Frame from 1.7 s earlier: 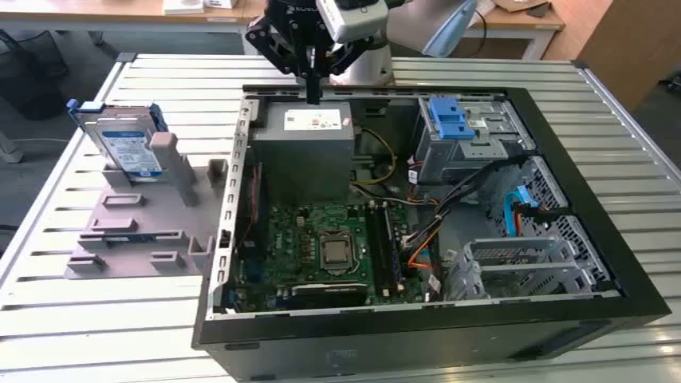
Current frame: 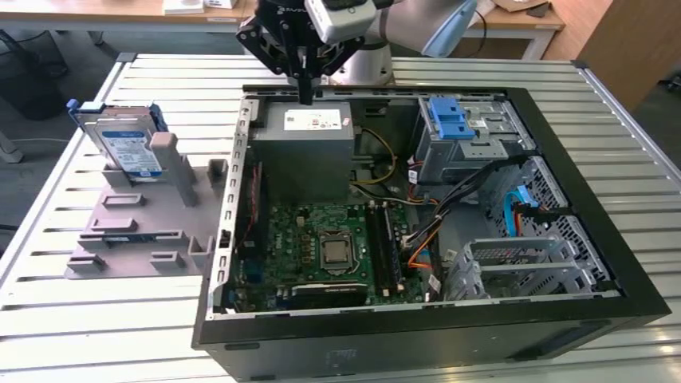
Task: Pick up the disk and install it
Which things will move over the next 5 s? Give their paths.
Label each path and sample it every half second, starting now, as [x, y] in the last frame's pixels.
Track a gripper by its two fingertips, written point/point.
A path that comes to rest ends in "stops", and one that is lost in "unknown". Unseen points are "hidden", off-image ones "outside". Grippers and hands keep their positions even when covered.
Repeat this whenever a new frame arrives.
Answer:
gripper: [308, 102]/[308, 102] [307, 102]/[307, 102] [306, 102]/[306, 102] [303, 100]/[302, 100] [299, 100]/[299, 100] [299, 100]/[298, 100] [298, 100]/[297, 100] stops

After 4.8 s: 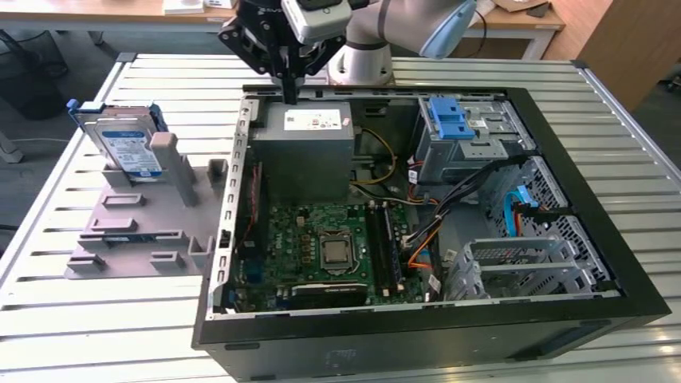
gripper: [293, 101]/[293, 101] [291, 101]/[291, 101] [289, 101]/[288, 101] [286, 100]/[286, 100] [281, 98]/[281, 98] [273, 98]/[272, 98] [270, 98]/[269, 98] [269, 98]/[269, 98] [266, 98]/[266, 98] [262, 97]/[261, 97] [258, 97]/[257, 97]

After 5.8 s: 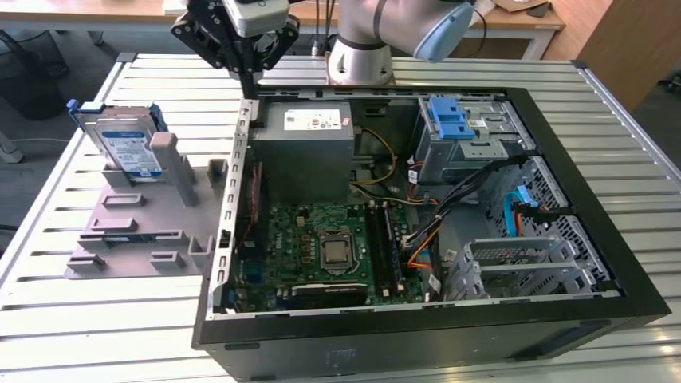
gripper: [254, 96]/[254, 96] [254, 96]/[253, 96] [251, 96]/[250, 96] [248, 95]/[247, 95] [244, 94]/[244, 94] [242, 90]/[242, 90] [237, 88]/[236, 88] [229, 87]/[229, 87] [224, 87]/[223, 87] [220, 87]/[219, 87] [216, 87]/[215, 87]

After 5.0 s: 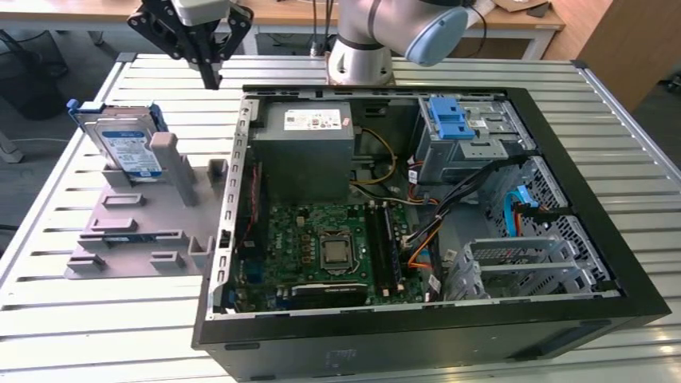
gripper: [216, 87]/[215, 87] [211, 86]/[211, 86] [207, 85]/[206, 85] [202, 84]/[201, 84] [196, 83]/[195, 83] [192, 83]/[192, 83] [192, 83]/[191, 83] [188, 83]/[188, 83] [183, 83]/[183, 83] [177, 83]/[177, 83] [169, 83]/[169, 83]

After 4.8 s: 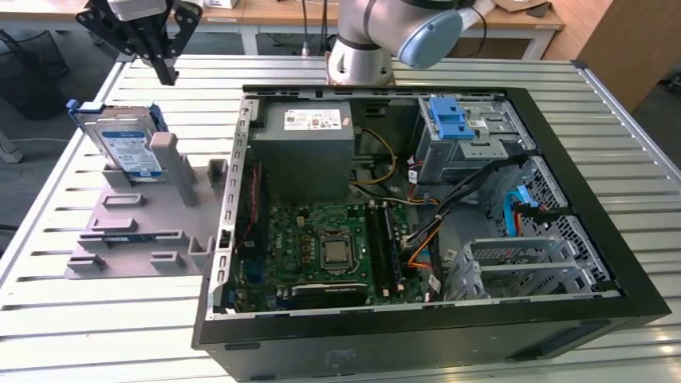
gripper: [172, 83]/[171, 83] [168, 84]/[167, 84] [165, 85]/[164, 85] [159, 85]/[158, 85] [153, 86]/[152, 86] [146, 86]/[145, 86] [140, 86]/[139, 86] [134, 86]/[133, 86] [128, 86]/[127, 86] [122, 86]/[122, 86] [117, 87]/[117, 87]

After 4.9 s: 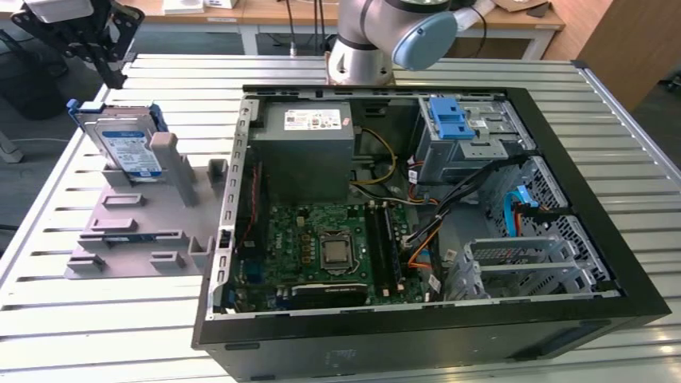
gripper: [118, 87]/[118, 87] [113, 87]/[113, 87] [108, 87]/[107, 87] [102, 87]/[102, 87] [96, 87]/[95, 87] [90, 87]/[89, 87] [84, 88]/[84, 88] stops

